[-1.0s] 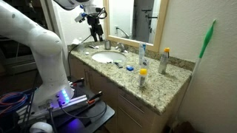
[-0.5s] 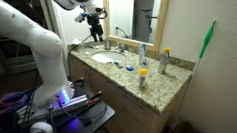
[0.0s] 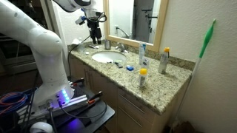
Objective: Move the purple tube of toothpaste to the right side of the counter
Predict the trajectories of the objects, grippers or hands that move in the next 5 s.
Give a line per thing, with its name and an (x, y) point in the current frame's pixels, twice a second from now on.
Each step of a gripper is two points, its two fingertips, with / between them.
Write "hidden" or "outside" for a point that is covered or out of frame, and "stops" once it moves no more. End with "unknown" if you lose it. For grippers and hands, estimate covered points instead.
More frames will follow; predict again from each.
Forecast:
black two-finger gripper: (95, 44)/(100, 44) (86, 42)/(91, 44) (86, 43)/(91, 45) (86, 42)/(89, 45) (84, 42)/(86, 44) (85, 43)/(86, 45) (88, 43)/(87, 45) (90, 43)/(89, 45) (94, 43)/(91, 45) (96, 45)/(93, 47) (97, 46)/(94, 48)

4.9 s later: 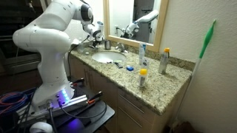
purple toothpaste tube: (93, 47) (93, 47) (94, 47) (95, 47) (94, 43) (103, 45) (113, 46) (124, 48) (131, 53) (131, 57) (131, 59)
black two-finger gripper: (97, 46)/(94, 48) (97, 47)/(95, 48) (97, 48)/(96, 48) (98, 47)/(96, 48) (97, 42)/(95, 43) (106, 44)/(104, 44) (116, 45)/(113, 46) (129, 47)/(125, 48) (136, 52)/(131, 53) (136, 55)/(130, 57) (138, 55)/(130, 57)

